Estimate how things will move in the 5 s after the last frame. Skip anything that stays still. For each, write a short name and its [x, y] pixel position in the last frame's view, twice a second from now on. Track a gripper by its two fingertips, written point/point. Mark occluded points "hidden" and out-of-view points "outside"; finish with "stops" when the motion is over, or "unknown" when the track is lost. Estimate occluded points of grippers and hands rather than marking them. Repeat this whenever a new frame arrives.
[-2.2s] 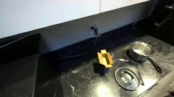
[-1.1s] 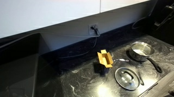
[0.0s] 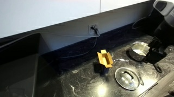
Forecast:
gripper: [149, 46]/[144, 60] [140, 51]/[140, 68] [137, 52]/[142, 68] [136, 49]/[143, 65] [128, 50]/[139, 63] [127, 53]/[141, 62] [124, 54]/[139, 60] [112, 65]/[126, 65] [113, 68]/[126, 67] [113, 69]/[126, 68] [111, 70]/[124, 69]

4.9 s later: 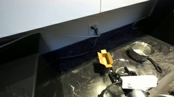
gripper: [112, 69]/[125, 68] [111, 70]/[124, 69] [111, 70]/[124, 69] [110, 72]/[122, 70] [110, 73]/[122, 70] [108, 73]/[119, 71] [106, 73]/[117, 71] [104, 72]/[114, 72] [104, 73]/[115, 73] [101, 72]/[112, 72] [100, 70]/[111, 69]

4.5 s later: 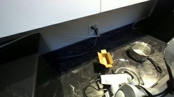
open blue cardboard box: [105, 63] [105, 63] [105, 63] [106, 63] [111, 63] [120, 61] [134, 56] [145, 52] [148, 51] [148, 52] [147, 53]
gripper: [101, 72]/[112, 71] [100, 70]/[111, 68] [101, 69]/[109, 67] [103, 68]/[108, 67] [109, 69]/[114, 69] [116, 67]/[122, 67] [128, 60]/[135, 61] [138, 56]/[145, 58] [140, 58]/[147, 60] [140, 61]/[146, 62] [138, 63]/[145, 65]

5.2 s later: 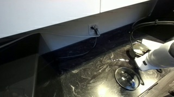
open blue cardboard box: [146, 53] [144, 54] [143, 54] [144, 51] [145, 48] stops
gripper: [138, 63]/[144, 65] [136, 64]/[142, 66] [136, 61]/[143, 63] [138, 57]/[144, 59] [138, 53]/[145, 55] [139, 51]/[145, 53] [139, 51]/[145, 53] [139, 51]/[145, 53] [139, 50]/[145, 52] stops

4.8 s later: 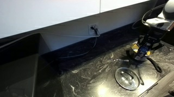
open blue cardboard box: [144, 49] [144, 49] [145, 48] [145, 48] [145, 47] [145, 45] [146, 45] [147, 46] [149, 44] [151, 42] [153, 39]
gripper: [139, 50]/[145, 52] [140, 49]/[146, 51] [141, 48]/[147, 51] [141, 48]/[147, 51] [141, 47]/[147, 50] [141, 45]/[147, 48] [141, 46]/[147, 49] [142, 46]/[148, 49] [144, 46]/[150, 48] [144, 46]/[151, 49] [145, 44]/[152, 46]

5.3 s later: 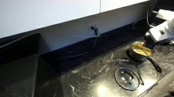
open blue cardboard box: [153, 37] [154, 36] [147, 39] [140, 44] [132, 49] [126, 53] [115, 56] [109, 60] [103, 63] [103, 63] [102, 64]
gripper: [146, 42]/[153, 44] [146, 42]/[153, 44] [140, 44]/[147, 44] [132, 50]/[139, 50] [124, 56]/[130, 56] [122, 59]/[127, 58] [109, 62]/[114, 60] [103, 65]/[108, 63] [102, 68]/[106, 67] [100, 70]/[105, 68] [98, 70]/[105, 67]

